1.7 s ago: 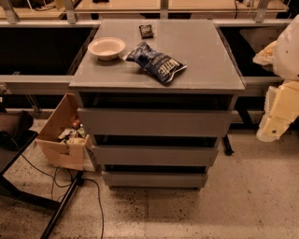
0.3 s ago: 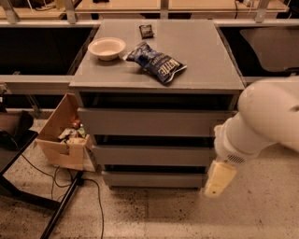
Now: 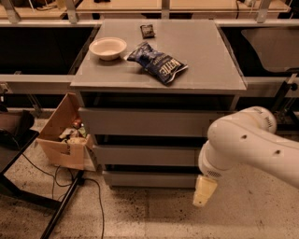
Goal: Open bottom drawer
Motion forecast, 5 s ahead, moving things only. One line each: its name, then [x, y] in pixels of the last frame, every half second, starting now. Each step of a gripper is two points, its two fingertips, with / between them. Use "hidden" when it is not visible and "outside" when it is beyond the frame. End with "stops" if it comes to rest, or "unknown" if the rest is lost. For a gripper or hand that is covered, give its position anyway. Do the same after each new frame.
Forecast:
robot gripper: [198, 205]/[204, 152] [199, 203]/[204, 152] [196, 206]/[200, 157] [191, 210]/[193, 165] [186, 215]/[186, 173] [185, 205]/[185, 166] [187, 209]/[188, 172] [189, 211]/[189, 176] [189, 205]/[188, 172] [185, 202]/[187, 172] [187, 196]/[189, 177]

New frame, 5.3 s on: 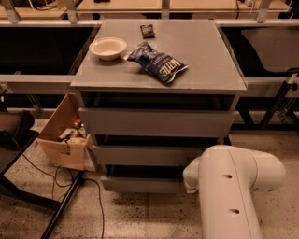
grey drawer: [155, 180] [154, 186] [154, 190] [155, 191] [155, 192] [155, 192] [155, 192] [155, 195] [155, 200] stops
robot gripper: [191, 192]/[191, 183] [205, 205]/[203, 197] [208, 209]/[206, 202] [200, 207]/[199, 201] [191, 211]/[190, 195] [188, 219]/[187, 190] [188, 224]/[188, 193] [192, 231]/[193, 209] [196, 230]/[196, 222] [197, 232]/[197, 223] [198, 233]/[198, 224]

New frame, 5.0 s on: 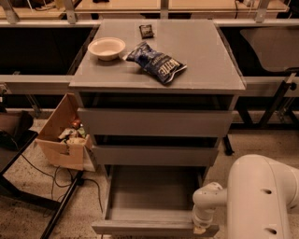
grey drawer: [155, 201] [155, 203] [155, 204] [155, 206] [154, 209] [153, 212] [153, 215] stops
robot gripper: [198, 233]/[198, 224] [198, 235]/[198, 227] [198, 237]/[198, 229] [198, 237]/[198, 233] [199, 237]/[199, 237] outside outside outside outside outside outside

